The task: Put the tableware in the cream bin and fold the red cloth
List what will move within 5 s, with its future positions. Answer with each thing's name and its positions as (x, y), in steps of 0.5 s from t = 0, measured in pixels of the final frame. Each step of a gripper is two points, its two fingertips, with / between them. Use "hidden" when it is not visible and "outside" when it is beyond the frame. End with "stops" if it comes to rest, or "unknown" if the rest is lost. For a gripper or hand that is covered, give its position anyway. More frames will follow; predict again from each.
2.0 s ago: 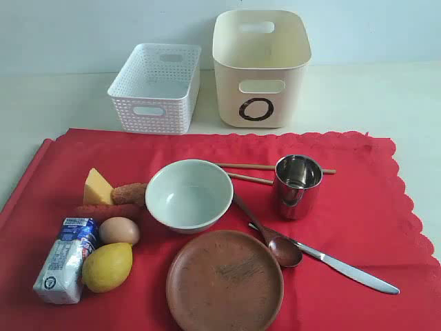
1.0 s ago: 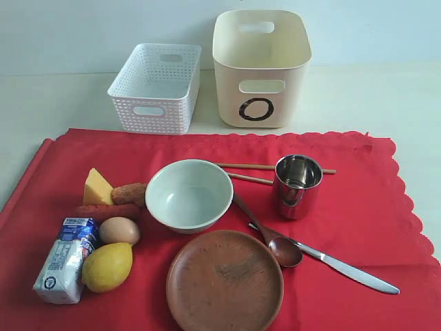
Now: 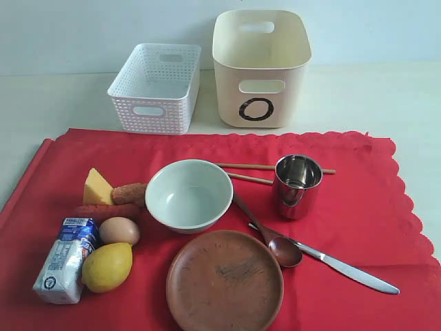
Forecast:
yellow cheese wedge: (97, 190) (97, 190) (97, 190) (97, 190) (97, 190) (97, 188) (99, 189) (100, 188) (100, 178) (87, 135) (102, 71)
robot's left gripper: outside (5, 94)/(6, 94) (44, 150)/(73, 151) (74, 171)/(108, 176) (85, 180)/(104, 182) (87, 174)/(100, 175) (84, 137)/(87, 137) (91, 189)/(112, 191) (90, 187)/(112, 190) (77, 118)/(95, 118) (87, 20)/(105, 18)

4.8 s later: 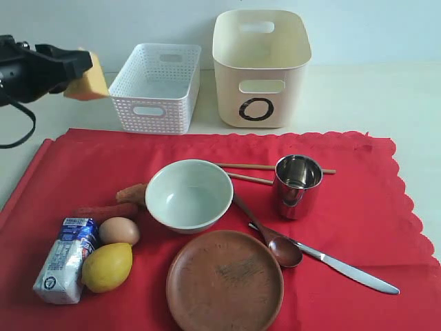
yellow cheese wedge: (87, 78) (125, 60) (149, 72) (161, 95) (165, 101) stops
robot's left gripper: (74, 57)/(92, 56) (112, 25)/(127, 22) (144, 56)/(156, 55) (142, 63)/(170, 63) (148, 46)/(171, 50) (130, 111)/(131, 111) (118, 170)/(118, 170) (95, 190)/(100, 190) (90, 173)/(104, 173) (89, 152)/(105, 161) (79, 203)/(117, 225)

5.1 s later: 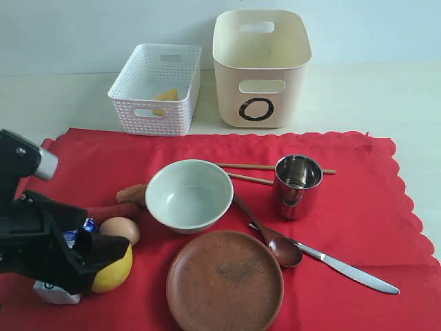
yellow lemon: (107, 267) (110, 263) (114, 265) (126, 264) (132, 162) (135, 88) (140, 92) (144, 96) (144, 99) stops
robot's left gripper: (84, 214)/(123, 241) (100, 247)/(129, 287) (104, 260)/(126, 289) (113, 265)/(134, 296) (134, 161)/(160, 188) (130, 64)/(160, 90) (131, 67)/(158, 85) (126, 69)/(156, 87) (101, 39)/(124, 49) (73, 70)/(73, 70) (80, 193)/(80, 194)

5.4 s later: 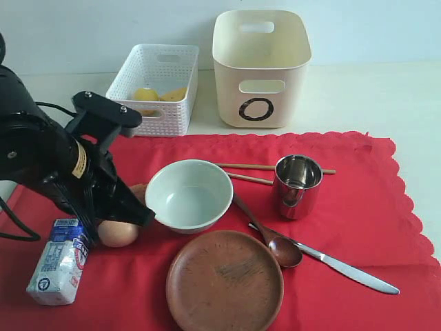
brown egg: (117, 232) hidden hidden hidden hidden (130, 193) (181, 136) (204, 115) (208, 116) hidden hidden
robot's left gripper: (110, 205)/(114, 207) (107, 204)/(141, 223) (110, 233)/(142, 254) (111, 233)/(143, 254) (112, 236)/(140, 254) (95, 199)/(125, 216) (142, 102)/(142, 103) (136, 124)/(157, 133) (160, 111)/(190, 117) (199, 113)/(226, 121) (201, 109)/(226, 119)

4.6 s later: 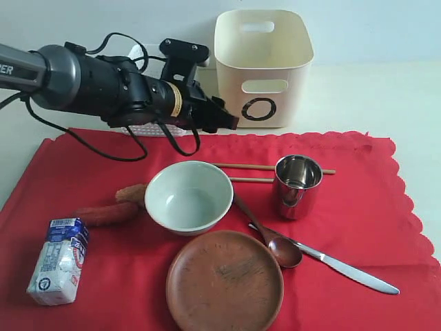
white perforated basket: (154, 91) (151, 90) (147, 86) (143, 84) (139, 83) stops
robot's left gripper: (200, 111)/(227, 119) (201, 107)/(227, 117) (199, 109)/(223, 121) (199, 110)/(234, 128) (197, 115)/(224, 129) (152, 33)/(187, 46) (124, 70)/(168, 83) (99, 54)/(101, 54) (68, 158)/(69, 158) (79, 187)/(97, 196) (112, 189)/(136, 208)

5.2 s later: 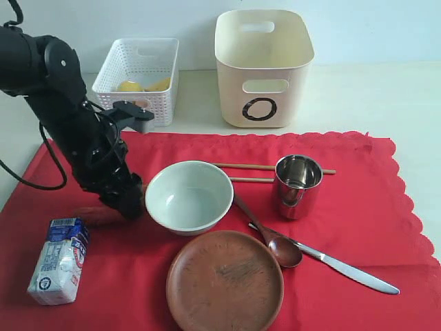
red sausage: (105, 214) (107, 213) (117, 178) (133, 120) (150, 47) (155, 54) (156, 93) stops
fried chicken piece: (134, 195) (132, 173) stops
robot's left gripper: (115, 198)/(137, 218) (116, 214)/(129, 227) (115, 209)/(128, 222) (132, 124)/(145, 136) (147, 14)/(167, 22) (145, 27)/(166, 32) (123, 42)/(169, 47) (128, 42)/(166, 51) (135, 104)/(135, 104) (125, 146)/(142, 151) (123, 168)/(149, 176)

